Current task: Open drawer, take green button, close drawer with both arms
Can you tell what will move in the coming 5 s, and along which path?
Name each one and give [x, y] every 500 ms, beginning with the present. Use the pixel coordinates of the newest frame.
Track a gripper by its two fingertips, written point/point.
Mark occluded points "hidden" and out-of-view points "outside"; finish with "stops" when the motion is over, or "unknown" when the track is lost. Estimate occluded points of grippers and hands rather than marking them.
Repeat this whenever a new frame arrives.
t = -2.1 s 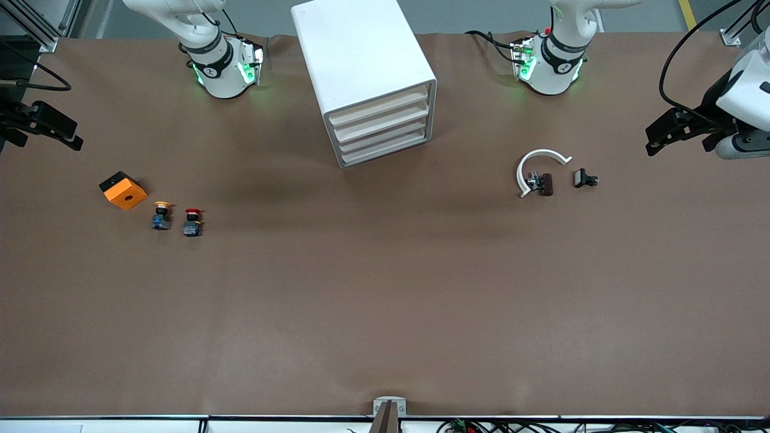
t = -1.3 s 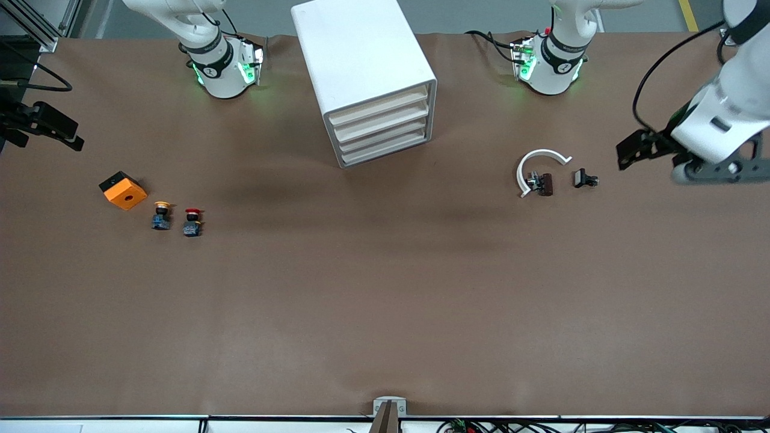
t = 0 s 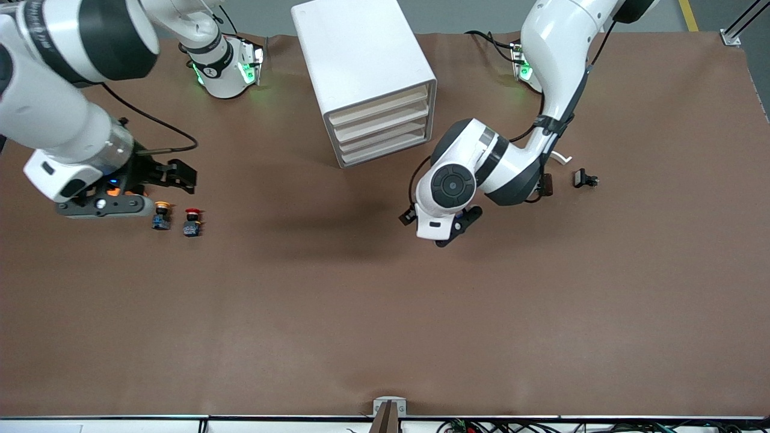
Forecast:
robot's left gripper: [409, 213]/[435, 190] [392, 201]/[401, 168] [405, 192]/[399, 161] [409, 174]/[404, 146] [400, 165]/[395, 138] [391, 160]/[386, 135] [386, 153]/[382, 135] [382, 146]/[378, 131] [379, 137]/[378, 133] [380, 139]/[379, 135] [387, 154]/[386, 150]
robot's right gripper: [146, 191]/[192, 189] [187, 187]/[232, 190] [210, 183]/[252, 194] [210, 183]/[251, 195] [210, 183]/[251, 195] [210, 183]/[251, 195] [210, 184]/[252, 195] [211, 184]/[252, 195] [211, 184]/[253, 195] [211, 184]/[253, 195] [229, 181]/[268, 195]

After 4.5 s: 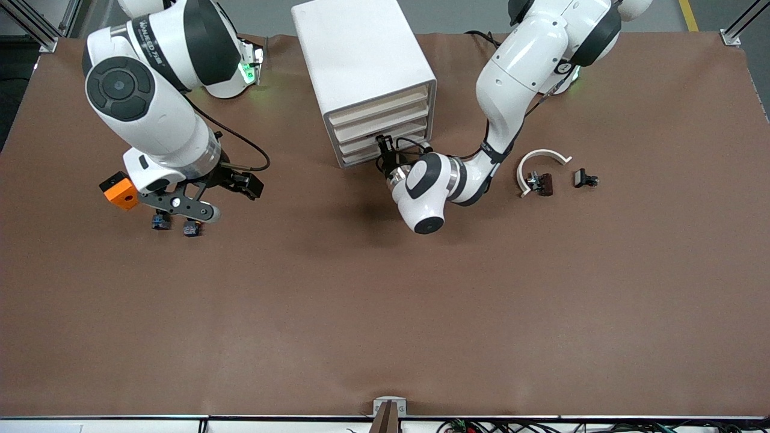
robot's left gripper: [380, 139]/[379, 136] [387, 155]/[387, 152] [394, 176]/[393, 172] [399, 191]/[397, 176] [427, 219]/[437, 186] [479, 221]/[511, 195] [519, 224]/[562, 211] [554, 230]/[601, 225] [601, 223]/[648, 217] [577, 215]/[622, 213] [523, 221]/[564, 224]
robot's right gripper: [211, 184]/[253, 195] [232, 181]/[271, 196] [286, 176]/[316, 201] [338, 170]/[364, 196] [357, 170]/[382, 193] [369, 162]/[393, 185] [371, 158]/[393, 181] [377, 152]/[399, 174] [381, 155]/[397, 170] [380, 163]/[392, 172] [374, 164]/[385, 175]

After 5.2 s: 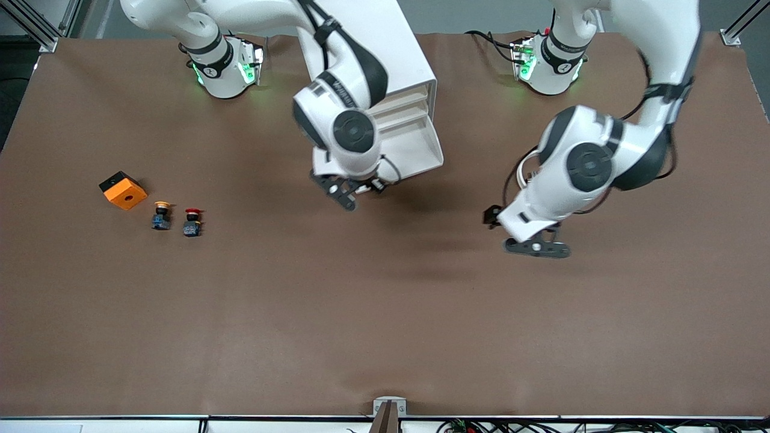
green button: hidden hidden hidden [239, 217] [227, 223] [214, 230] stops
robot's left gripper: [492, 225]/[530, 230] [429, 213]/[464, 215] [404, 199]/[436, 200] [394, 187]/[424, 184] [389, 171]/[418, 166] [383, 153]/[412, 149] [378, 147]/[407, 141] [374, 152]/[403, 145] [409, 212]/[440, 199] [513, 248]/[548, 230] [601, 240]/[640, 222]
robot's right gripper: [356, 173]/[368, 183] [287, 196]/[304, 201] [236, 215]/[253, 213] [235, 209]/[250, 208] [205, 221]/[220, 220] [203, 228]/[218, 227] [208, 229]/[222, 227] [199, 230]/[227, 227] [185, 211]/[220, 209] [129, 166]/[170, 166] [57, 132]/[106, 133]

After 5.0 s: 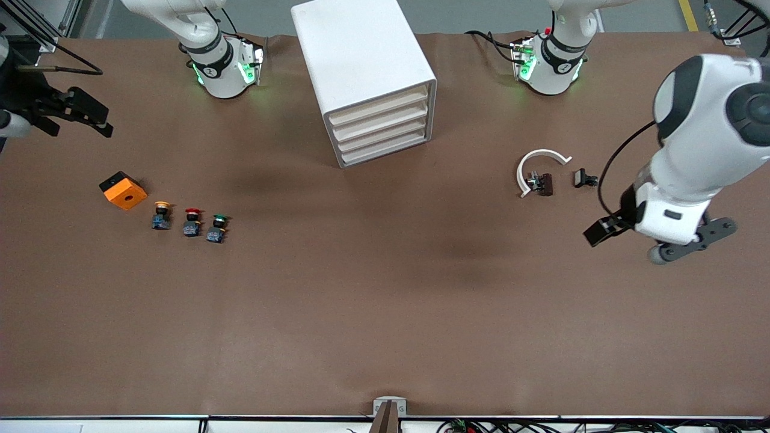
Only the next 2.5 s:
robot's left gripper: [595, 242]/[634, 224] [631, 200]/[677, 182] [656, 166]/[709, 155] [658, 148]/[710, 140] [649, 137]/[700, 131] [652, 129]/[704, 124]
robot's right gripper: [60, 132]/[110, 133] [40, 132]/[91, 135] stops

